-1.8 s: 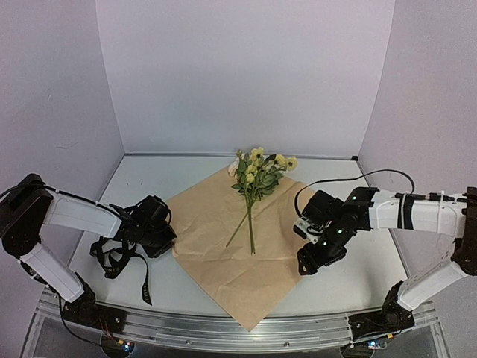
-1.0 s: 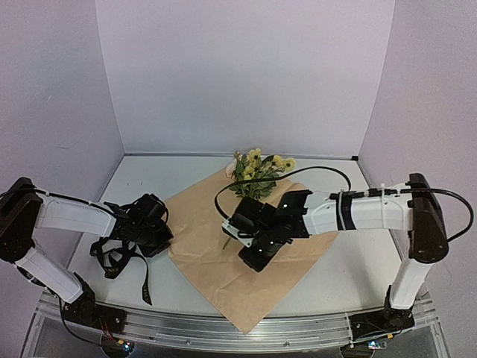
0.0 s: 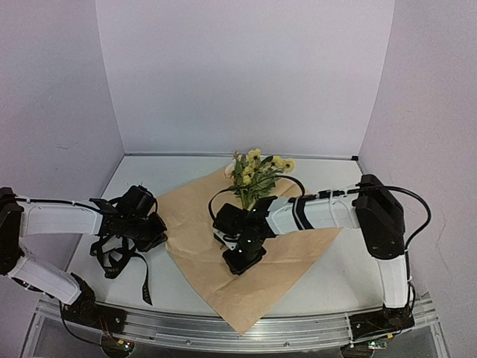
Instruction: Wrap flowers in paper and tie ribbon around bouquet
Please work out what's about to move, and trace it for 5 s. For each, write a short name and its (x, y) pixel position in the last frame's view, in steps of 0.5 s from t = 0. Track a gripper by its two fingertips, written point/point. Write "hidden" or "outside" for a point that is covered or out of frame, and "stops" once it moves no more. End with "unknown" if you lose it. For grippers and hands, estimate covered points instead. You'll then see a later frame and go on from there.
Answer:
tan and green wrapping paper: (246, 239) (248, 239) (250, 238) (250, 238) (250, 238) (249, 235) (247, 229) (244, 223) stops
left gripper: (167, 239)/(166, 229) (171, 239)/(165, 225) (174, 240)/(165, 222) (174, 239)/(165, 221) (173, 240)/(164, 221) (174, 238)/(166, 220) (183, 227)/(179, 216) (191, 217)/(192, 212) (204, 230)/(206, 227) (218, 249)/(220, 246) (234, 245)/(235, 242)
right gripper: (233, 273)/(226, 260) (261, 289)/(255, 279) (286, 303)/(281, 293) (287, 312)/(282, 276) (285, 320)/(275, 281) (279, 308)/(268, 276) (275, 283)/(266, 262) (272, 259)/(265, 248) (272, 253)/(264, 241) (276, 253)/(265, 236) (290, 253)/(282, 231)

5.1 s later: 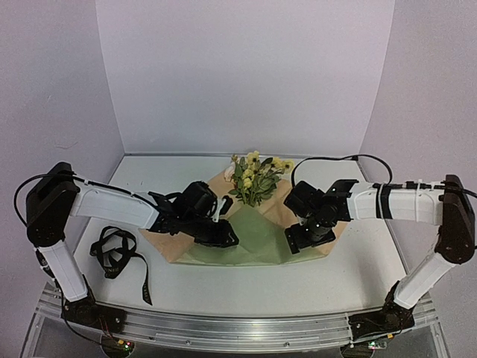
left gripper: (237, 244)/(238, 241) (263, 255)/(265, 252) (264, 260)/(266, 257) (257, 264)/(259, 261) (233, 269)/(235, 266) (218, 264)/(220, 261) (228, 255)/(229, 252) (215, 266)/(217, 262) (201, 266)/(203, 262) (202, 250)/(204, 246) (203, 235)/(206, 231)
right gripper: (293, 253)/(285, 230) (312, 261)/(309, 239) (300, 260)/(299, 249) (293, 259)/(292, 256) (295, 259)/(294, 256) (296, 260)/(294, 257) (296, 260)/(294, 257) (296, 260)/(295, 257) (297, 259)/(296, 256) (304, 256)/(300, 252) (310, 254)/(305, 248)

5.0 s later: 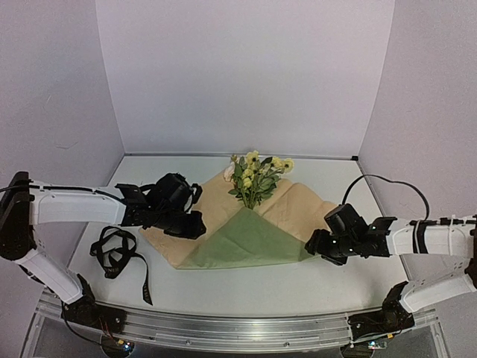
left gripper: (203, 234)/(206, 230) (236, 236)/(239, 233) (248, 242)/(250, 239) (255, 242)/(257, 239) (267, 248)/(269, 245) (279, 257)/(281, 254) (277, 258)/(279, 255) (276, 259)/(278, 256) (276, 250)/(278, 247) (278, 237)/(280, 234) (279, 224)/(281, 220)
right gripper: (311, 254)/(305, 248) (319, 261)/(315, 255) (317, 257)/(315, 253) (319, 259)/(317, 255) (319, 257)/(317, 253) (319, 253)/(316, 249) (317, 252)/(315, 248) (316, 251)/(313, 247) (316, 252)/(314, 248) (318, 253)/(316, 249) (319, 255)/(317, 251)

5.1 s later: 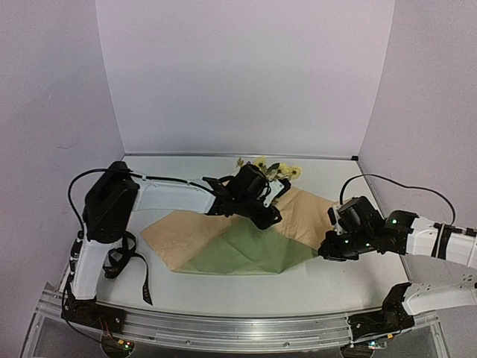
tan and green wrapping paper: (245, 227) (246, 232) (241, 232) (232, 234) (228, 235) stops
left gripper: (279, 222)/(282, 218) (240, 250)/(242, 247) (231, 265)/(233, 262) (231, 265)/(234, 262) (234, 261)/(236, 258) (243, 249)/(246, 245) (260, 241)/(262, 238) (259, 244)/(261, 240) (250, 250)/(252, 246) (247, 242)/(249, 238) (247, 236)/(249, 232)
right gripper: (320, 255)/(317, 251) (323, 256)/(321, 252) (308, 253)/(306, 248) (276, 254)/(274, 249) (258, 250)/(255, 247) (266, 248)/(265, 245) (272, 251)/(270, 248) (275, 256)/(272, 253) (279, 261)/(273, 258) (280, 265)/(274, 261) (279, 267)/(274, 262)

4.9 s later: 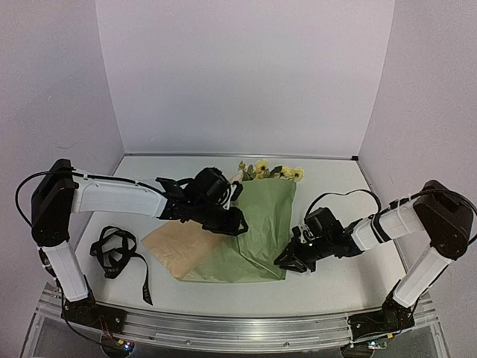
left gripper: (246, 232)/(248, 228) (253, 259)/(256, 255) (250, 261)/(253, 257) (250, 262)/(252, 258) (250, 262)/(252, 258) (250, 261)/(252, 257) (247, 259)/(250, 255) (233, 245)/(236, 241) (201, 269)/(207, 264) (183, 282)/(196, 277) (180, 280)/(189, 275)
right gripper: (279, 267)/(274, 263) (279, 267)/(274, 262) (274, 246)/(269, 239) (281, 230)/(276, 223) (285, 210)/(282, 203) (291, 192)/(288, 185) (301, 190)/(298, 183) (274, 235)/(269, 230) (261, 251)/(256, 248) (254, 261)/(249, 258) (251, 262)/(247, 259)

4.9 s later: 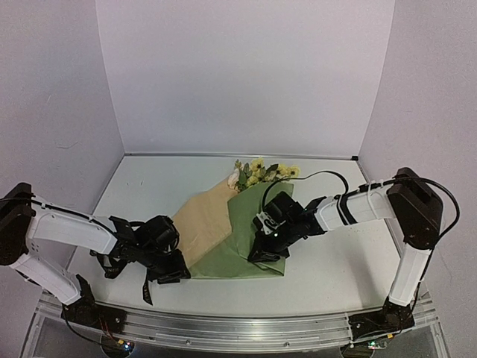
tan and green wrapping paper: (225, 233) (224, 229) (224, 226) (225, 225) (231, 224) (237, 223) (243, 222) (246, 221) (250, 221) (254, 222) (254, 224)
left gripper: (180, 281)/(191, 277) (178, 273)/(181, 270) (179, 264)/(182, 261) (181, 260)/(184, 257) (189, 256)/(192, 253) (198, 252)/(201, 249) (207, 248)/(210, 244) (215, 247)/(218, 243) (232, 246)/(234, 242) (251, 253)/(253, 249) (255, 254)/(257, 250)
right gripper: (252, 263)/(247, 260) (250, 261)/(245, 258) (237, 262)/(233, 259) (231, 269)/(227, 266) (229, 270)/(225, 267) (228, 270)/(223, 268) (227, 271)/(222, 268) (264, 255)/(259, 252) (276, 264)/(271, 261) (275, 266)/(270, 263) (289, 246)/(277, 240)

